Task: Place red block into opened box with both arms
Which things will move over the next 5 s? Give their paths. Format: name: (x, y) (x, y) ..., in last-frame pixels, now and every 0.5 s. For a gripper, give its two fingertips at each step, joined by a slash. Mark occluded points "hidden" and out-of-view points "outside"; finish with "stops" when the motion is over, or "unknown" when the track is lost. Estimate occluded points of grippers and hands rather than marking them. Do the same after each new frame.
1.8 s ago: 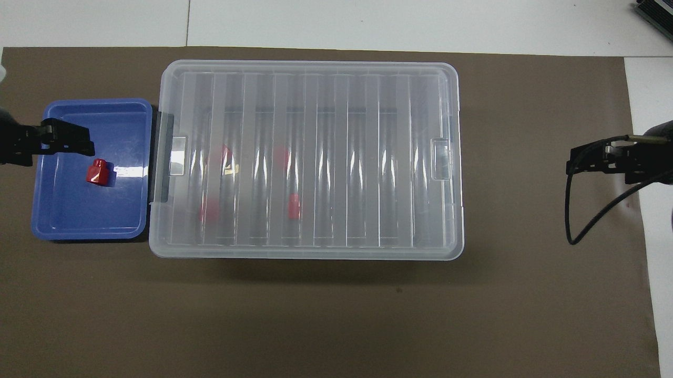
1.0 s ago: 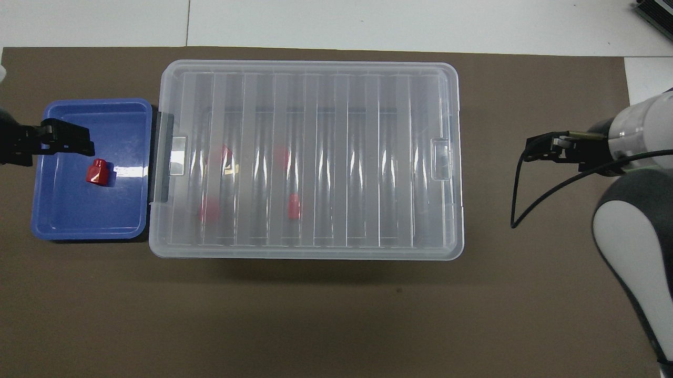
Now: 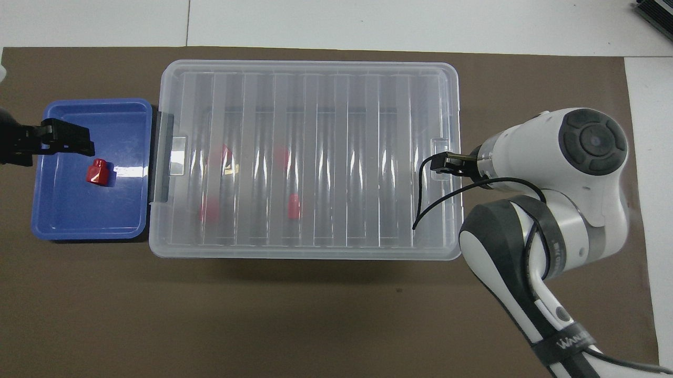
clear ribbed plastic lid: (308, 159) (310, 159) (346, 159) (378, 159) (406, 160) (422, 161) stops
robot's right gripper: (484, 177)/(441, 169) (500, 177)/(455, 172) (536, 172)/(491, 173) (563, 169)/(518, 174) (593, 168)/(548, 176) (609, 170)/(564, 179) (613, 167)/(567, 176) (599, 166)/(549, 166) (616, 164)/(561, 159) (636, 165)/(577, 160) (639, 180)/(580, 174)

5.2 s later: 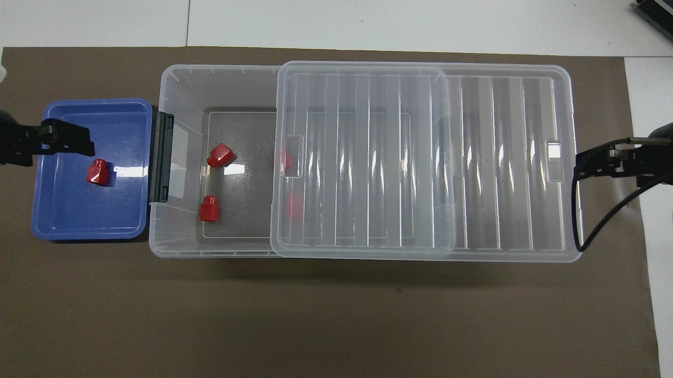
red block: (98, 172) (98, 172) (98, 172) (98, 172) (98, 172) (98, 172) (98, 172) (98, 172) (102, 172) (99, 168) (94, 150)
robot's left gripper: (86, 148)/(27, 158) (64, 154)/(4, 167) (54, 149)/outside (88, 150)/(43, 156) (116, 158)/(76, 160) (124, 165)/(85, 165) (116, 169)/(77, 168) (110, 178)/(73, 178) (114, 177)/(92, 175) (104, 175)/(90, 173) (100, 152)/(82, 155)
robot's right gripper: (639, 180)/(580, 174) (642, 180)/(583, 174) (647, 181)/(588, 173) (653, 180)/(594, 172) (649, 182)/(591, 173) (647, 182)/(589, 173) (647, 182)/(589, 173) (647, 179)/(590, 170) stops

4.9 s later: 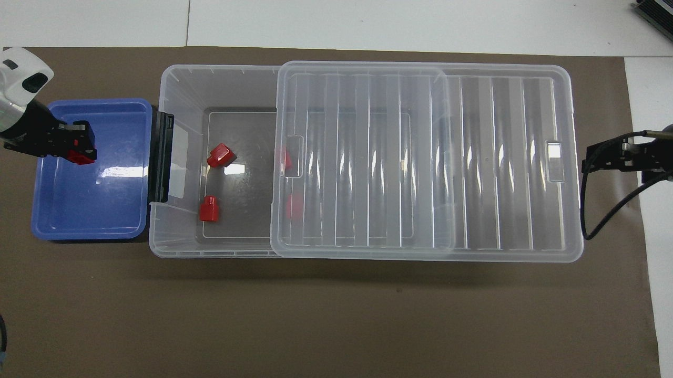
clear ribbed plastic lid: (425, 161) (425, 161) (425, 161) (425, 161) (425, 161) (425, 161) (425, 161) (425, 161) (425, 161) (425, 161) (400, 160)
red block: (80, 152) (200, 137) (236, 164) (242, 180) hidden (240, 182) stops
robot's left gripper: (91, 153)/(74, 156) (213, 133)/(197, 142) (243, 163)/(230, 169) (249, 183)/(237, 188) (248, 182)/(236, 187) (255, 176)/(226, 190) (238, 158)/(200, 177) (156, 152)/(100, 164) (41, 170)/outside (51, 171)/outside (33, 178)/outside
robot's right gripper: (644, 176)/(588, 167) (644, 176)/(588, 167) (644, 176)/(588, 167) (644, 176)/(588, 167) (644, 176)/(588, 167) (644, 177)/(588, 168) (634, 169)/(588, 162) (609, 137)/(607, 137) (601, 147)/(600, 147) (591, 154)/(590, 154) (561, 152)/(561, 152)

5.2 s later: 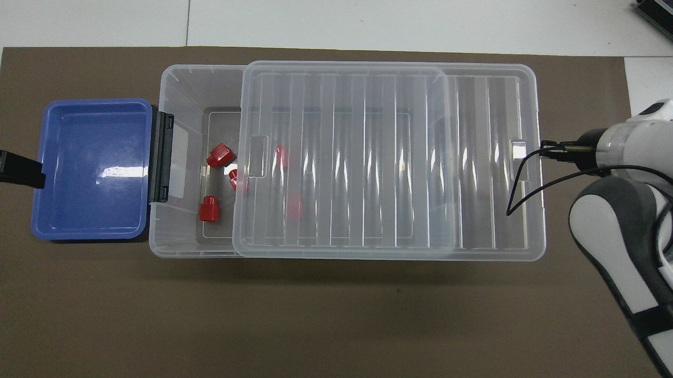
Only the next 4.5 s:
clear ribbed plastic lid: (389, 160) (350, 160) (326, 160) (317, 160) (315, 160) stops
robot's left gripper: (35, 180)/outside (69, 168)/(4, 162) (109, 165)/(45, 153) (108, 165)/(45, 154) (102, 164)/(39, 154) (95, 164)/(31, 154) (97, 165)/(34, 155) (101, 168)/(38, 158) (90, 167)/(27, 159) (92, 168)/(29, 159)
robot's right gripper: (543, 152)/(542, 152) (501, 157)/(501, 157) (477, 163)/(476, 163) (470, 165)/(470, 165) (470, 165)/(469, 165) (465, 166)/(465, 166) (485, 162)/(484, 162) (565, 172)/(531, 168) (666, 173)/(610, 163) outside/(614, 156)

